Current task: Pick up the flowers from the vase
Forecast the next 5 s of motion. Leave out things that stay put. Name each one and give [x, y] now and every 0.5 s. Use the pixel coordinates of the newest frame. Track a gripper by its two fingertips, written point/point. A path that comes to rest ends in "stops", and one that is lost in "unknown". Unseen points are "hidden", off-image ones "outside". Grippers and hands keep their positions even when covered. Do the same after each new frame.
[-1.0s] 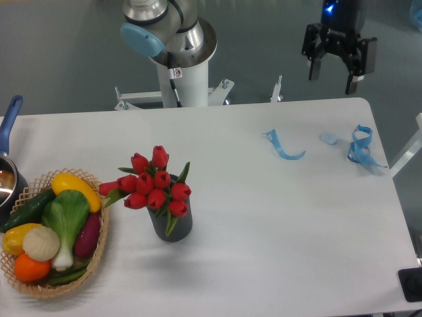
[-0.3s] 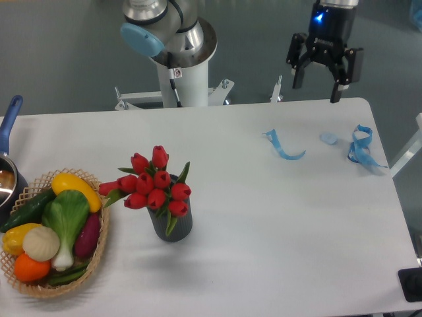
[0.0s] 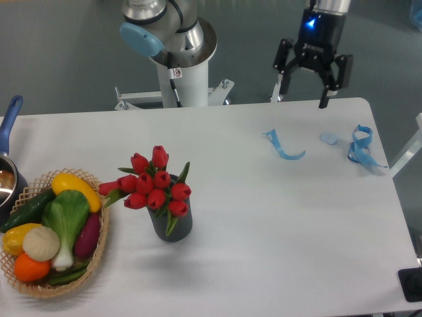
red tulip bouquet: [154, 188] [154, 188] [154, 188] [154, 188] [154, 188] [154, 188] [154, 190] [156, 192] [156, 185] [153, 165] [157, 139]
gripper: [321, 105]/[285, 92] [281, 128]/[245, 110] [240, 154]/[210, 131] [209, 169]/[182, 142] [190, 192]/[164, 163] [181, 203]/[156, 173] [171, 213]/[148, 182] [168, 208]/[156, 194] [166, 201]/[156, 189] [159, 186]/[147, 173] [164, 164]/[150, 151]

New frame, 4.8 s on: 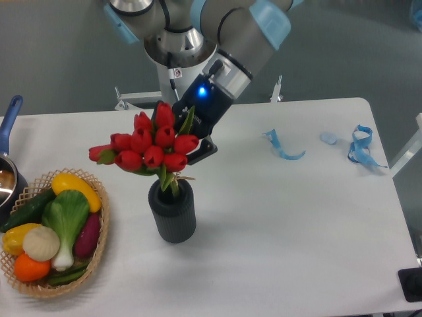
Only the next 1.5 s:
red tulip bouquet: [152, 149] [162, 125] [208, 94] [310, 123]
gripper: [161, 172]/[148, 159] [169, 154]/[153, 141] [205, 125]/[184, 112] [310, 157]/[289, 148]

